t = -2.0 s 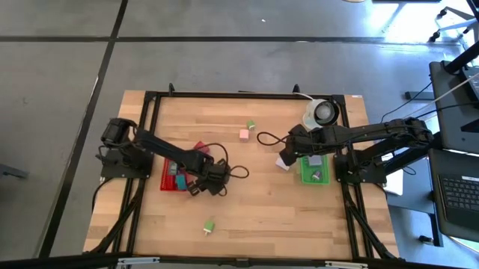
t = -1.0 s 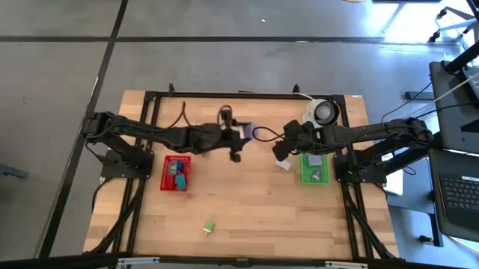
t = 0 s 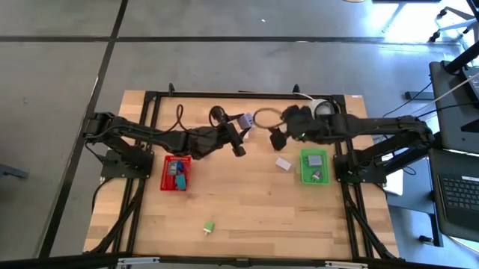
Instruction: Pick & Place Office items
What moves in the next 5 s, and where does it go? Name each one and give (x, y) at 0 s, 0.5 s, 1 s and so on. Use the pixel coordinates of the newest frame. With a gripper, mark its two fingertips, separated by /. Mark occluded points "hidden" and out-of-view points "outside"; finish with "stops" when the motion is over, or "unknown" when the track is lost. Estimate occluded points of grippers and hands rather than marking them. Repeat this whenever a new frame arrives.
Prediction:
robot's left gripper: (245, 115)/(250, 125) (244, 116)/(251, 126) (244, 116)/(251, 126) (245, 117)/(251, 127) (244, 118)/(253, 130) (233, 138)/(241, 148) (224, 137)/(233, 146) (203, 141)/(212, 151) (198, 141)/(209, 150) (197, 143)/(208, 152) (198, 145)/(207, 152)
robot's right gripper: (269, 128)/(281, 118) (253, 120)/(263, 111) (241, 127)/(253, 117) (244, 124)/(249, 120) (251, 120)/(255, 117) (298, 156)/(302, 152) (311, 175)/(315, 171) (308, 172)/(315, 165) (307, 174)/(317, 164) stops

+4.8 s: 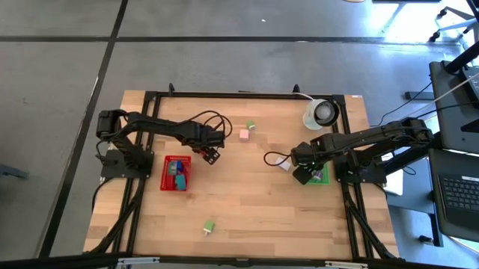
red charger: hidden hidden (239, 124) (240, 120) (244, 120) (249, 124) (253, 125) (265, 127) hidden (318, 173) hidden
robot's left gripper: (197, 144)/(207, 153) (199, 145)/(207, 152) (237, 120)/(243, 130) (235, 105)/(242, 117) (242, 116)/(248, 129) (248, 118)/(254, 132) (248, 118)/(254, 132) (247, 120)/(255, 134) (238, 133)/(245, 146) (233, 134)/(239, 147) (233, 133)/(240, 145)
robot's right gripper: (303, 175)/(314, 165) (303, 175)/(314, 165) (290, 165)/(301, 155) (270, 134)/(282, 124) (255, 120)/(266, 114) (244, 128)/(255, 121) (247, 127)/(251, 125) (252, 129)/(256, 126) (293, 153)/(298, 150) (315, 170)/(320, 168) (313, 167)/(318, 165)

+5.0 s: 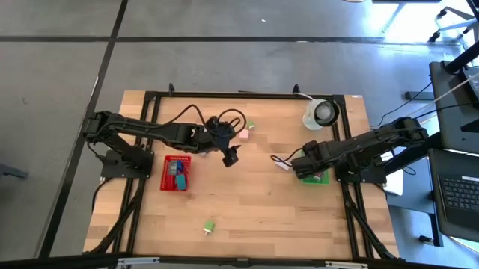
lavender multi-port charger: (201, 149) (201, 149) hidden hidden hidden hidden hidden (247, 111) (245, 117) (243, 124) (243, 128)
robot's left gripper: (233, 133)/(240, 145) (229, 135)/(237, 147) (212, 146)/(213, 160) (207, 147)/(199, 159) (206, 144)/(200, 155) (207, 144)/(203, 154) (217, 139)/(216, 148) (248, 110)/(251, 122) (247, 106)/(252, 119) (238, 114)/(243, 124) (246, 126)/(251, 137)
robot's right gripper: (313, 167)/(318, 165) (313, 166)/(321, 163) (311, 168)/(324, 162) (307, 163)/(321, 155) (297, 156)/(312, 147) (296, 156)/(310, 148) (295, 155)/(310, 147) (285, 150)/(299, 144) (270, 148)/(283, 140) (263, 132)/(276, 123) (252, 131)/(264, 126)

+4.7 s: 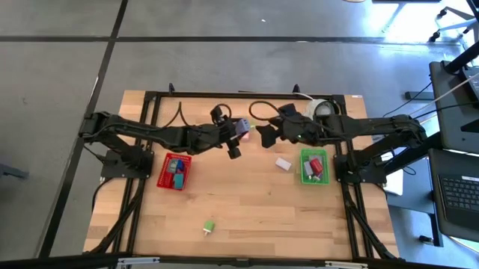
lavender multi-port charger: (242, 127) (244, 129) (245, 131) (244, 132) (254, 127) hidden hidden hidden hidden hidden hidden
robot's left gripper: (242, 119)/(247, 130) (248, 124)/(252, 135) (249, 126)/(253, 137) (249, 125)/(253, 137) (248, 126)/(255, 138) (248, 127)/(255, 139) (241, 124)/(249, 132) (241, 123)/(249, 131) (241, 123)/(249, 132) (241, 124)/(250, 132) (237, 136)/(245, 144)
robot's right gripper: (257, 128)/(269, 122) (245, 136)/(256, 130) (242, 134)/(251, 130) (244, 132)/(248, 129) (253, 130)/(257, 127) (284, 121)/(290, 118) (308, 149)/(313, 147) (315, 156)/(320, 154) (316, 160)/(322, 157) (313, 161)/(324, 156) (309, 159)/(322, 153)

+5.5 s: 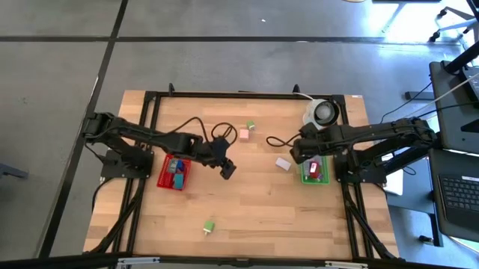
light green plug charger: (209, 226) (209, 226) (209, 226) hidden hidden hidden hidden hidden hidden (233, 202) (243, 176)
robot's left gripper: (227, 159)/(235, 167) (221, 182)/(230, 190) (217, 193)/(225, 202) (219, 206)/(225, 218) (217, 224)/(215, 240) (216, 221)/(211, 235) (213, 219)/(208, 233) (213, 218)/(209, 230) (218, 222)/(216, 231) (239, 198)/(239, 208) (244, 169)/(247, 180)
robot's right gripper: (301, 147)/(313, 140) (285, 154)/(296, 146) (281, 161)/(291, 153) (281, 162)/(291, 153) (281, 162)/(290, 153) (281, 162)/(290, 153) (281, 162)/(290, 153) (281, 162)/(290, 153) (281, 162)/(290, 153) (277, 163)/(286, 154) (263, 168)/(268, 159)

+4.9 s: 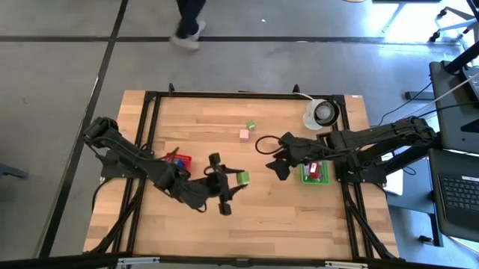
light green plug charger: (242, 178) (246, 169) (249, 169) (258, 162) (262, 157) (262, 156) (263, 151) (264, 144) hidden hidden hidden
robot's left gripper: (244, 173)/(247, 184) (247, 163)/(250, 175) (249, 163)/(253, 175) (259, 158)/(261, 170) (263, 154)/(265, 166) (264, 152)/(265, 164) (263, 148)/(265, 164) (253, 135)/(259, 152) stops
robot's right gripper: (267, 166)/(274, 157) (257, 173)/(254, 163) (262, 174)/(254, 163) (263, 168)/(254, 157) (261, 165)/(254, 155) (259, 162)/(255, 157) (259, 160)/(255, 155) (270, 143)/(270, 139) (311, 150)/(317, 147) (318, 167)/(324, 165) (317, 175)/(324, 173)

